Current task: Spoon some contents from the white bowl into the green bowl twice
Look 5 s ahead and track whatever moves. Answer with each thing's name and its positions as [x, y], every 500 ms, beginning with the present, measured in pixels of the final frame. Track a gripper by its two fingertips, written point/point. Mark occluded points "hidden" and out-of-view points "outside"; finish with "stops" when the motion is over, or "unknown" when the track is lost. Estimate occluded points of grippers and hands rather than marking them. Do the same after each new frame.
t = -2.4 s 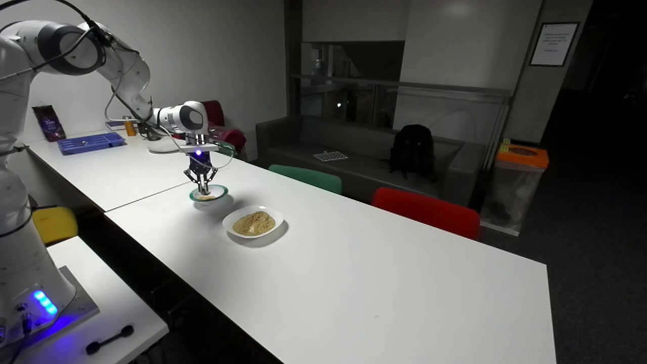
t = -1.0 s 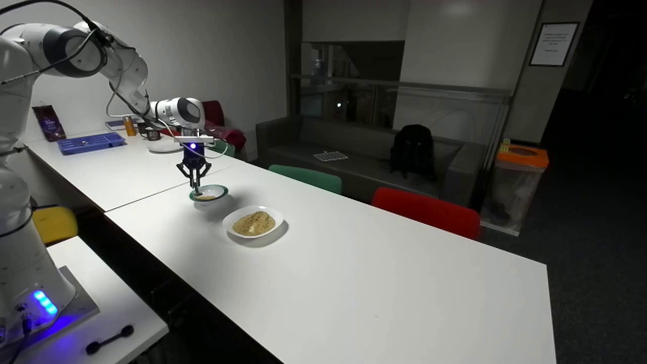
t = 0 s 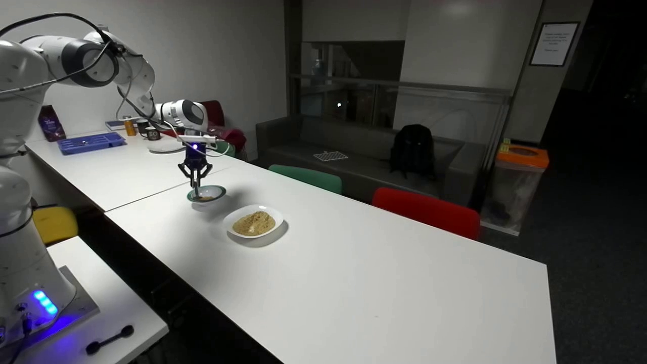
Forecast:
black spoon: [197, 190] [198, 187] [200, 185] [201, 184] [201, 184] [206, 177] [209, 171] [211, 168] [210, 172] [207, 182] [204, 189]
gripper: [197, 189]/[195, 189] [199, 185]/[196, 185] [200, 180]/[197, 180] [201, 179]/[198, 179] [202, 178]/[199, 179] [205, 174]/[202, 174] [209, 168]/[206, 168] [209, 167]/[207, 168] [206, 174]/[203, 174] [199, 187]/[197, 187] [193, 198]/[190, 198]

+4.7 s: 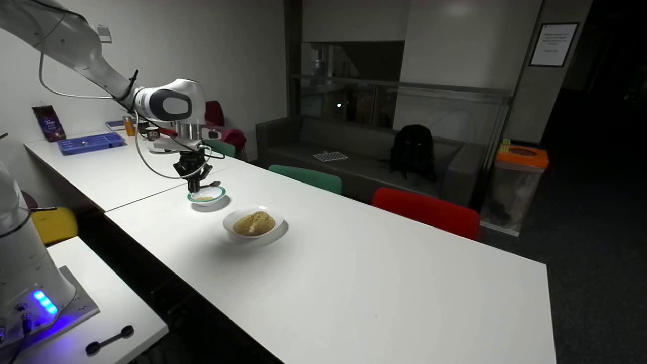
black spoon: [206, 186] [203, 190] [204, 191] [207, 195] [211, 206] [214, 217] [217, 223] [221, 223] [223, 224] stops
gripper: [197, 193]/[194, 192] [192, 198]/[190, 198] [192, 198]/[189, 198] [197, 202]/[194, 202] [205, 218]/[203, 217] [200, 224]/[198, 223] [199, 225]/[197, 224] [204, 223]/[202, 222] [206, 224]/[204, 223] stops

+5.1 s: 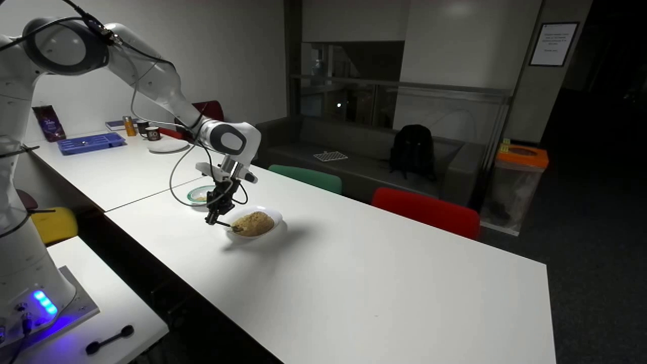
black spoon: [226, 224] [230, 224] [232, 221] [233, 216] [235, 209] [234, 204] [231, 200] [228, 196] [222, 196] stops
gripper: [211, 225]/[209, 224] [216, 225]/[214, 224] [219, 226]/[217, 225] [220, 222]/[218, 221] [219, 215]/[217, 214] [222, 213]/[219, 212] [218, 211]/[216, 210] [214, 208]/[212, 207] [208, 207]/[206, 206] stops

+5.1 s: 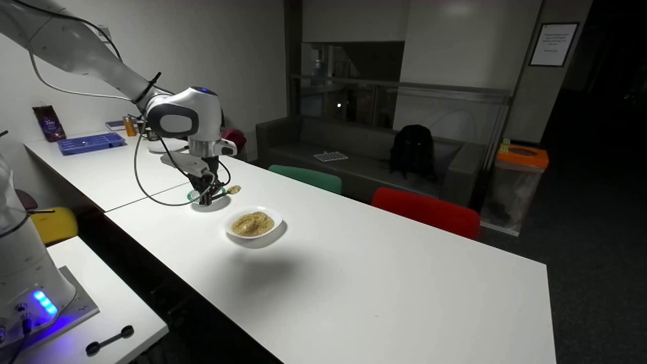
black spoon: [223, 193] [217, 196] [214, 198] [216, 197] [215, 196] [210, 193] [203, 189] [197, 187] [198, 187] [202, 189] [204, 190]
gripper: [208, 206]/[205, 205] [203, 208]/[200, 207] [199, 210]/[196, 209] [202, 209]/[199, 208] [202, 208]/[200, 207] [199, 204]/[196, 203] [192, 199]/[189, 199] [190, 195]/[187, 195] [192, 194]/[189, 194] [196, 196]/[193, 196] [200, 198]/[197, 198]

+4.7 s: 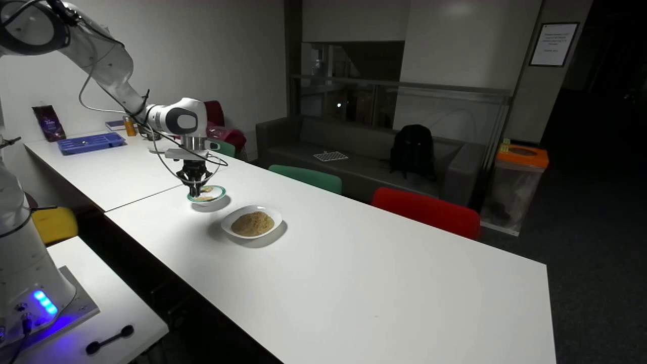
gripper: [197, 197]/[194, 197] [201, 197]/[198, 197] [200, 194]/[197, 194] [193, 195]/[191, 195] [192, 198]/[190, 198] [192, 194]/[189, 194] [190, 188]/[187, 188] stops

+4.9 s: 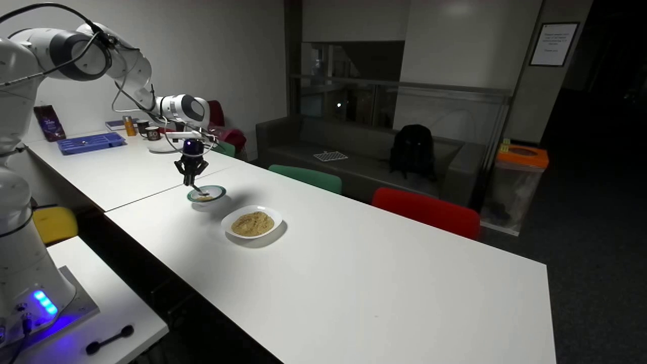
black spoon: [197, 189] [199, 187] [200, 185] [201, 185] [201, 185] [200, 183] [198, 182] [203, 176] [210, 168] [217, 159] [215, 162]
gripper: [191, 186]/[188, 186] [192, 184]/[190, 184] [193, 182]/[191, 182] [194, 181]/[191, 181] [194, 180]/[191, 180] [191, 176]/[188, 176] [191, 177]/[188, 177] [192, 176]/[190, 176] [201, 165]/[198, 165] [211, 157]/[208, 157] [208, 162]/[205, 162]

